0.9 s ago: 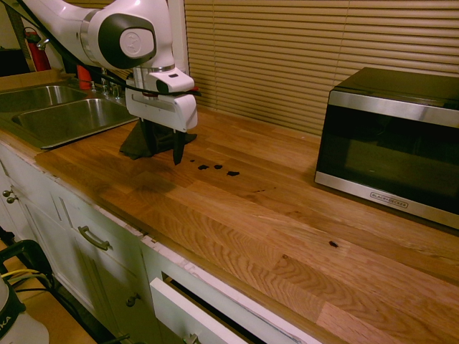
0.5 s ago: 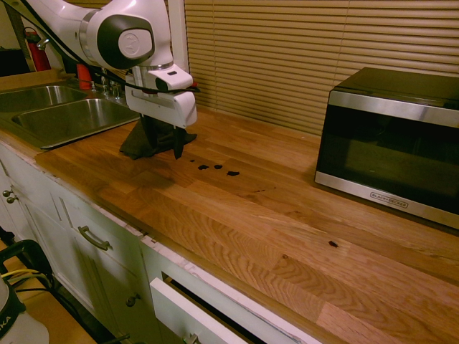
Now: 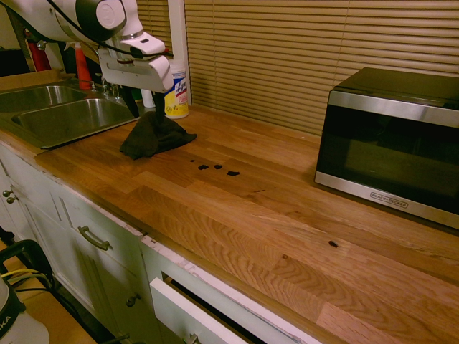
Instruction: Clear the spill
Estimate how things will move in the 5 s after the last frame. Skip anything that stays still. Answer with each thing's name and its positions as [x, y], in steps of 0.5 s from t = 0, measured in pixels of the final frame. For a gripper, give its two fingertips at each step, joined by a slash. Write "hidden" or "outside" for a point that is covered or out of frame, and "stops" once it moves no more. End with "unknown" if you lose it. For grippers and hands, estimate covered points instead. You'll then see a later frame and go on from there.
dark cloth: [155, 137] [155, 137] [155, 137] [155, 137] [155, 137] [155, 137] [156, 136] [164, 139] [180, 147] [207, 156] [227, 165]
robot gripper: [136, 118]/[160, 123] [127, 113]/[150, 116] [136, 120]/[156, 123] [138, 124]/[158, 128] [140, 126]/[156, 128] [145, 126]/[152, 128] [152, 126]/[158, 127] [166, 130]/[171, 132] [184, 137]/[189, 140] [213, 147]/[218, 150] [235, 157]/[240, 159]

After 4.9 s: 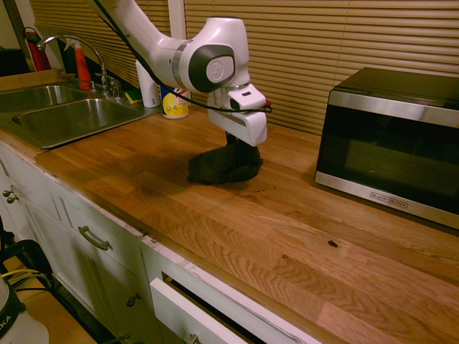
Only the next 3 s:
dark cloth: [226, 164] [238, 170] [229, 165] [195, 150] [173, 142] [165, 138] [158, 135]
robot gripper: [234, 156]/[239, 158] [244, 162]/[249, 164] [225, 153]/[230, 155] [183, 136]/[188, 138] [161, 127]/[167, 129] [154, 123]/[163, 125] [147, 119]/[158, 121]

